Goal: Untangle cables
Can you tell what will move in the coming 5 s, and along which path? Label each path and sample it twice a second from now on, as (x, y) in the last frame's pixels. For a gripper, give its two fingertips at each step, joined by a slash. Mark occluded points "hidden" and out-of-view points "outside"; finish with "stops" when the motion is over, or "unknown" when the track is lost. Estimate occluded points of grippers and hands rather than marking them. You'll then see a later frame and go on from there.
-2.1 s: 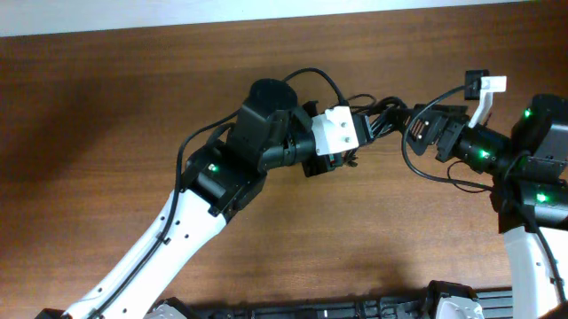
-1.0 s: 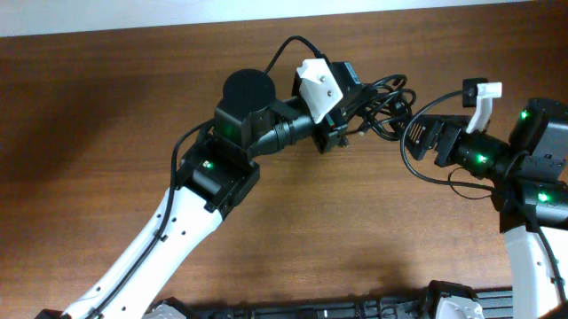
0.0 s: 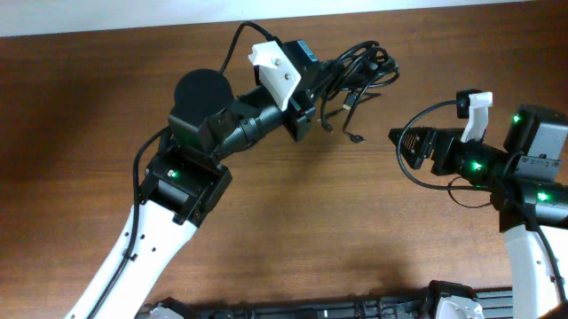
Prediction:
black cable bundle: (355, 78) (349, 96) (356, 121) (366, 122) (371, 116) (373, 120) (373, 121) (368, 111) (369, 110) (373, 113) (379, 127)
robot's left gripper: (340, 67)/(340, 67) (335, 85)/(335, 85) (344, 120)/(344, 120) (358, 119)/(358, 119) (368, 115)/(368, 115) (373, 122)/(373, 122) (379, 115)/(379, 115) (363, 86)/(363, 86) (359, 83)/(359, 83) (364, 84)/(364, 84) (384, 99)/(384, 99)
robot's right gripper: (391, 133)/(420, 133) (387, 129)/(410, 117) (391, 113)/(407, 101) (391, 115)/(403, 105) (392, 113)/(405, 104) (393, 110)/(408, 103) (392, 114)/(407, 110) (388, 122)/(406, 120) (387, 127)/(407, 118) (383, 153)/(408, 105) (388, 137)/(391, 129)

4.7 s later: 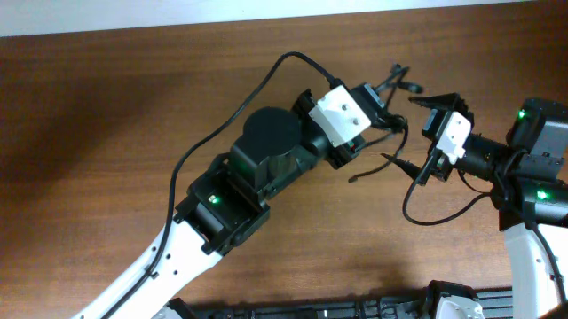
black cable bundle: (380, 120) (379, 132) (372, 144) (369, 146) (376, 144) (377, 152) (377, 159) stops
robot's left gripper: (375, 95)/(375, 95) (384, 99)/(384, 99) (317, 83)/(317, 83) (309, 118)/(333, 136) (300, 100)/(349, 137) (340, 102)/(366, 161) (371, 132)/(378, 182) (376, 119)/(383, 166) (367, 102)/(377, 155) (378, 122)/(382, 165) (390, 135)/(381, 172)
robot's right gripper: (384, 152)/(408, 101) (387, 139)/(387, 138) (384, 145)/(384, 145) (387, 135)/(387, 135) (387, 136)/(387, 136) (382, 153)/(383, 152) (380, 161)/(381, 160) stops

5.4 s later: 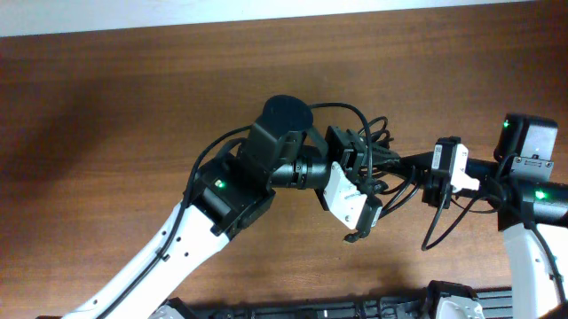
black cable bundle: (378, 163) (376, 161) (373, 158) (357, 151) (337, 142) (340, 127) (356, 124) (366, 118) (370, 117) (374, 119) (388, 129)
robot's left gripper: (398, 160)/(387, 186) (386, 141)/(378, 169) (375, 150)/(375, 151) (365, 140)/(365, 142) (341, 120)/(341, 121) (332, 105)/(333, 106) (344, 102)/(345, 103) (363, 98)/(363, 99) (364, 97)/(365, 98) (365, 98)/(366, 99) (385, 116)/(385, 117)
robot's right gripper: (380, 162)/(381, 161) (381, 160)/(381, 160) (381, 157)/(382, 156) (377, 173)/(387, 132) (378, 169)/(390, 132) (376, 170)/(391, 132) (382, 151)/(388, 131) (384, 141)/(389, 129) (386, 145)/(388, 127) (388, 147)/(388, 124) (390, 144)/(391, 116)

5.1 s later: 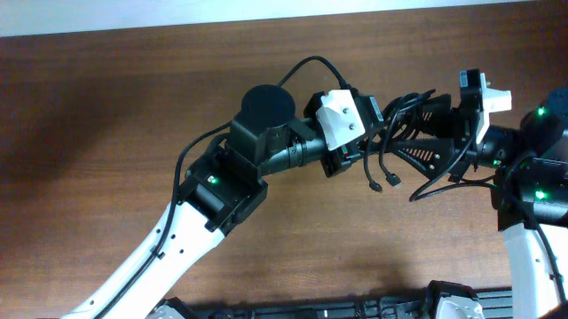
black cable bundle: (390, 131) (388, 139) (382, 132) (372, 120) (360, 110) (350, 109) (343, 111) (330, 106) (305, 91) (345, 104) (356, 100)
robot's left gripper: (387, 120)/(387, 122) (384, 124)/(384, 125) (374, 109)/(374, 110) (338, 86)/(339, 86) (309, 77)/(310, 77) (286, 81)/(287, 81) (278, 85)/(279, 86) (217, 78)/(218, 79) (256, 72)/(256, 72) (337, 86)/(337, 86) (328, 78)/(328, 78)
robot's right gripper: (390, 143)/(392, 114) (392, 125)/(392, 124) (391, 122)/(391, 122) (386, 122)/(386, 121) (383, 123)/(383, 123) (377, 124)/(377, 124) (372, 122)/(372, 122) (386, 111)/(387, 106) (389, 109)/(395, 91) (395, 95)/(400, 78) (395, 92)/(401, 78)

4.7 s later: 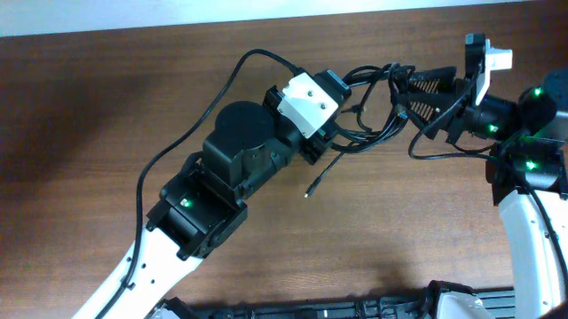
black cable bundle: (366, 111) (350, 93) (356, 99) (363, 104) (366, 105) (370, 112) (373, 116) (361, 107) (337, 88) (300, 60) (295, 60)
robot's left gripper: (341, 87)/(341, 87) (321, 73)/(321, 73) (333, 79)/(333, 79) (343, 86)/(343, 86) (353, 87)/(353, 87) (359, 88)/(359, 88) (362, 90)/(362, 90) (350, 80)/(350, 80) (298, 55)/(298, 55) (259, 38)/(259, 38) (250, 40)/(250, 40)
robot's right gripper: (394, 98)/(399, 80) (399, 81)/(407, 70) (387, 92)/(395, 74) (387, 92)/(395, 72) (386, 95)/(394, 75) (385, 106)/(389, 83) (386, 100)/(387, 95) (385, 104)/(385, 104) (391, 109)/(391, 109) (398, 118)/(398, 118) (391, 127)/(398, 125)

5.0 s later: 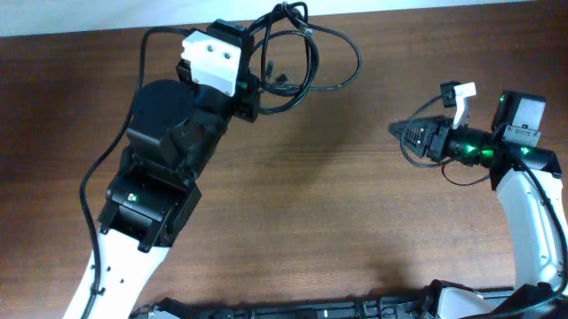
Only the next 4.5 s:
black cable bundle: (295, 60) (323, 89) (349, 112) (351, 109) (343, 102) (331, 94) (328, 101) (328, 112) (328, 122) (341, 129)
robot's left gripper: (250, 40)/(250, 40) (282, 75)/(282, 75) (329, 81)/(329, 81) (330, 77)/(330, 77) (321, 71)/(321, 71) (291, 59)/(291, 59) (282, 56)/(282, 56) (272, 59)/(272, 59) (298, 85)/(298, 85) (321, 92)/(321, 92)
robot's right gripper: (391, 127)/(398, 125) (397, 110)/(400, 91) (399, 106)/(400, 93) (388, 106)/(388, 101) (390, 103)/(390, 103) (411, 116)/(411, 116) (410, 130)/(416, 129) (405, 127)/(416, 122) (412, 115)/(417, 99) (416, 86)/(418, 62)

